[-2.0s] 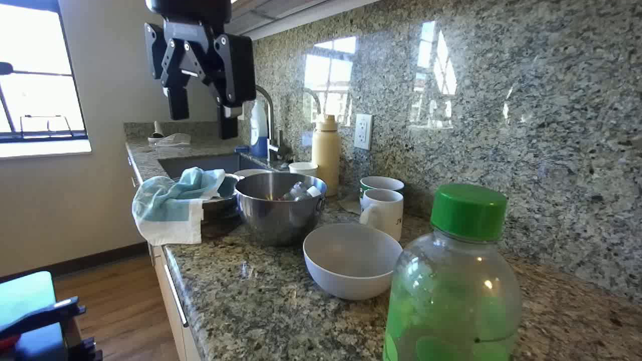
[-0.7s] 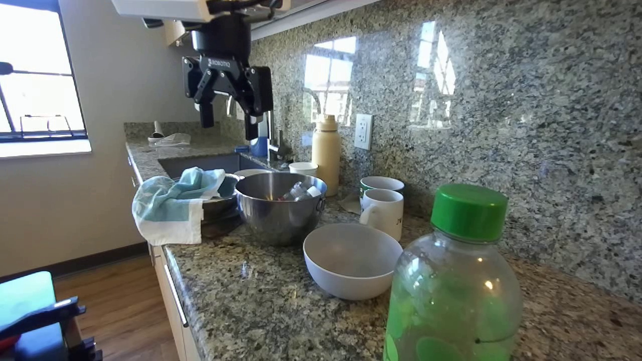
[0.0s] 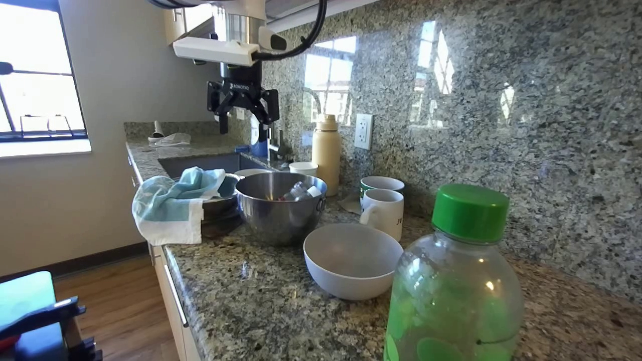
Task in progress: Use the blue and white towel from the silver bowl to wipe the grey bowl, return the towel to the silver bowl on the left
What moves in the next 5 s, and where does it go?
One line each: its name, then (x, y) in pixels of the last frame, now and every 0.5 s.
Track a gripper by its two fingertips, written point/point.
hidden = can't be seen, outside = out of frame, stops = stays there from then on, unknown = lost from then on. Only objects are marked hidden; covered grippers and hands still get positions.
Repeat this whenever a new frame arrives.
gripper: (262, 141)/(226, 134) (252, 148)/(218, 141) (236, 156)/(203, 151) (225, 164)/(193, 158) (225, 176)/(194, 170) (227, 179)/(195, 172) (227, 182)/(196, 174) (228, 186)/(200, 178) (221, 185)/(210, 181) (216, 179)/(215, 179) (230, 175)/(229, 174)

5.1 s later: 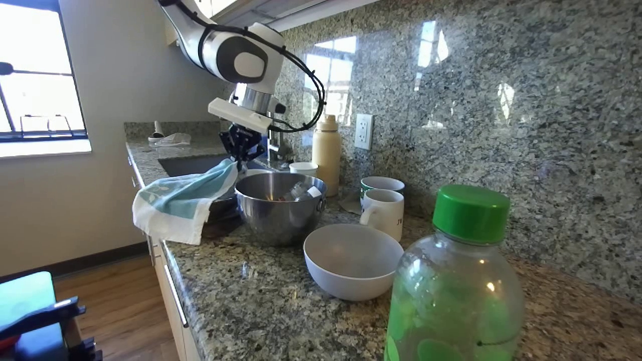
blue and white towel: (183, 202) (213, 186) (243, 171) (272, 160) (294, 159) (300, 168) (300, 171) (300, 175) (292, 197) (286, 209) (283, 215)
gripper: (238, 171)/(237, 170) (263, 141)/(261, 140) (286, 124)/(285, 123) (309, 123)/(308, 123) (325, 125)/(324, 124) (329, 135)/(329, 134) (328, 137)/(327, 137) (327, 147)/(327, 146) (322, 184)/(322, 183) (321, 216)/(320, 215) (325, 240)/(325, 239)

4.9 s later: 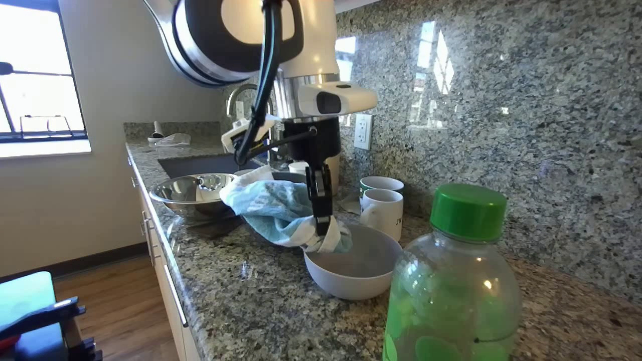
blue and white towel: (284, 213) (281, 220) (288, 225) (294, 223) (284, 216) (285, 223) (292, 224) (295, 222) (286, 219) (287, 223) (294, 220)
grey bowl: (353, 261) (352, 259) (345, 256) (343, 256) (340, 256) stops
gripper: (324, 234)/(324, 233) (322, 261)/(322, 260) (340, 281)/(340, 280) (349, 259)/(349, 258) (324, 230)/(324, 229) (326, 258)/(326, 257) (348, 271)/(348, 270) (354, 252)/(354, 251) (329, 238)/(329, 237) (326, 265)/(326, 264) (356, 271)/(356, 269)

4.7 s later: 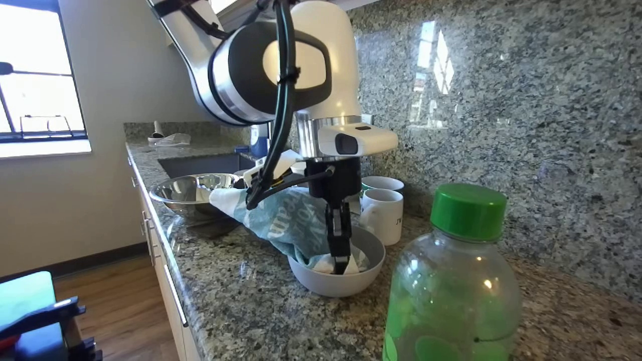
blue and white towel: (289, 226) (299, 215) (308, 203) (316, 191) (315, 176) (310, 173) (304, 167) (275, 163) (256, 165) (248, 170) (244, 177)
gripper: (343, 275)/(343, 273) (361, 263)/(361, 261) (371, 227)/(371, 226) (369, 161)/(368, 160) (335, 134)/(335, 134) (337, 134)/(336, 134) (314, 126)/(313, 125) (272, 122)/(271, 122) (244, 124)/(243, 124) (216, 129)/(215, 129) (216, 155)/(215, 154)

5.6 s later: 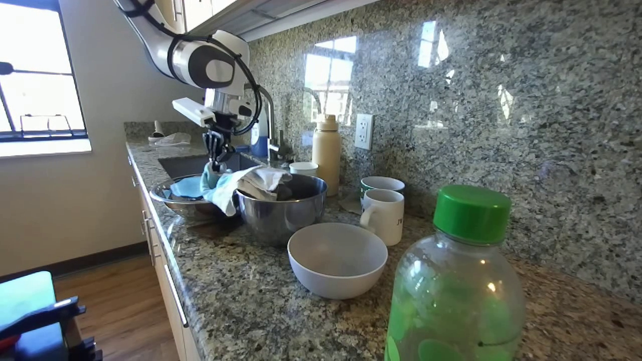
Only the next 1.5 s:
gripper: (215, 172)/(214, 171) (215, 180)/(210, 176) (236, 166)/(220, 158) (265, 138)/(247, 134)

